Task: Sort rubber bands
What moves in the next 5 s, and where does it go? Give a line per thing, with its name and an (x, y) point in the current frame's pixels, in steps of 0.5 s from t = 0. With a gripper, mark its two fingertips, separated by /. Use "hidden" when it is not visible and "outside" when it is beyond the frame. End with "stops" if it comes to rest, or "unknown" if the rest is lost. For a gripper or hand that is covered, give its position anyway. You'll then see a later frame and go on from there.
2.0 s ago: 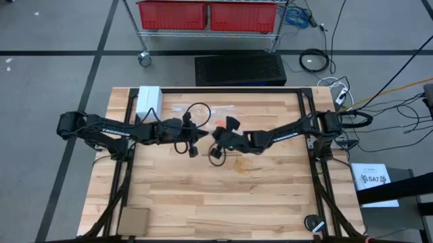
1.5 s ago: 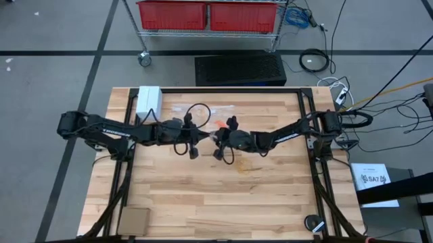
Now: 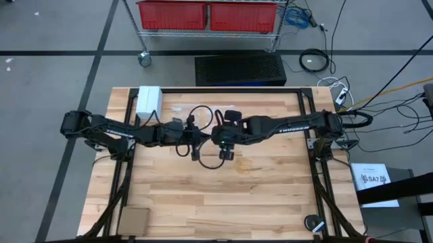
robot's right gripper: (219, 138)/(220, 131) (237, 139)/(239, 132) (234, 154)/(236, 148) (231, 153)/(234, 148) (229, 144)/(229, 144) (235, 139)/(235, 139) (241, 135)/(241, 135) (239, 138)/(241, 134) (239, 152)/(242, 145) (232, 151)/(233, 147) (234, 141)/(234, 141)

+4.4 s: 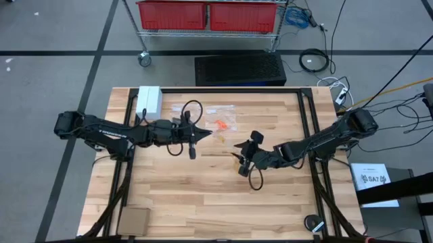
robot's right gripper: (232, 152)/(235, 145) (234, 142)/(234, 142) (236, 140)/(236, 140) (242, 146)/(243, 143) (245, 175)/(246, 168) (244, 174)/(246, 169) (243, 170)/(243, 170) (240, 158)/(240, 158) (266, 160)/(266, 160) (272, 152)/(272, 152) (260, 146)/(260, 146)

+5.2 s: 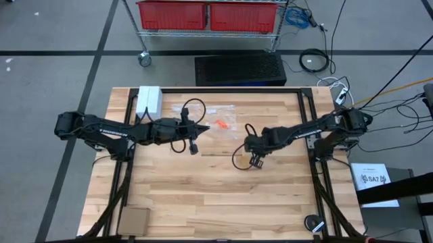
tan rubber band: (245, 158) (246, 159) (246, 159) (246, 159) hidden hidden hidden hidden (221, 132) hidden hidden
robot's right gripper: (256, 150)/(256, 150) (257, 154)/(259, 151) (257, 154)/(261, 149) (255, 154)/(255, 154) (243, 153)/(243, 153) (232, 145)/(232, 145) (228, 139)/(228, 139) (227, 134)/(227, 134) (225, 134)/(225, 134) (224, 137)/(224, 137) (223, 134)/(223, 134)

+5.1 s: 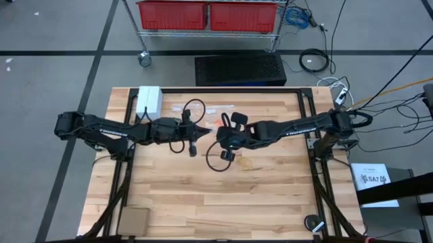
robot's right gripper: (222, 134)/(222, 134) (224, 137)/(224, 137) (224, 135)/(224, 135) (222, 132)/(222, 132) (219, 143)/(219, 143) (219, 143)/(219, 143) (222, 133)/(222, 133) (219, 131)/(219, 131) (220, 140)/(220, 136) (227, 138)/(228, 130) (229, 138)/(231, 130)

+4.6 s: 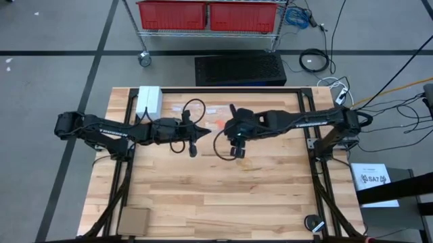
clear plastic zip bag: (221, 134) (221, 134) (221, 134) (221, 134) (221, 135) (221, 137) (220, 140) (221, 147) (223, 145) stops
tan rubber band: (218, 133) (218, 133) (218, 133) (218, 133) (218, 134) (218, 134) (218, 136) stops
tan rubber band: (220, 134) (220, 134) (220, 134) (220, 134) (220, 135) (220, 136) (220, 138) stops
robot's left gripper: (211, 131)/(211, 131) (211, 131)/(211, 131) (210, 130)/(210, 130) (210, 129)/(210, 129) (210, 131)/(210, 131) (210, 131)/(210, 131) (211, 133)/(211, 133) (210, 134)/(210, 134) (212, 141)/(212, 141) (214, 141)/(214, 141) (212, 138)/(212, 138)
robot's right gripper: (228, 138)/(230, 131) (231, 139)/(233, 131) (244, 153)/(245, 149) (248, 157)/(249, 156) (238, 152)/(238, 151) (235, 151)/(238, 144) (233, 143)/(233, 143) (235, 144)/(235, 144) (239, 144)/(239, 144) (241, 147)/(241, 147) (250, 164)/(251, 160)

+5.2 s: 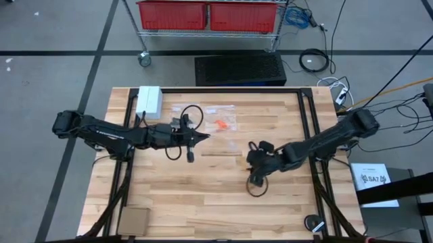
tan rubber band: (244, 163) hidden hidden hidden (222, 151) (219, 143) (217, 137) (215, 132) hidden hidden (219, 140)
robot's right gripper: (248, 168)/(250, 160) (241, 166)/(246, 157) (242, 165)/(243, 163) (240, 167)/(240, 167) (225, 152)/(225, 152) (221, 142)/(221, 142) (219, 138)/(219, 138) (218, 132)/(218, 132) (215, 140)/(215, 140) (213, 145)/(214, 138) (232, 148)/(233, 138)

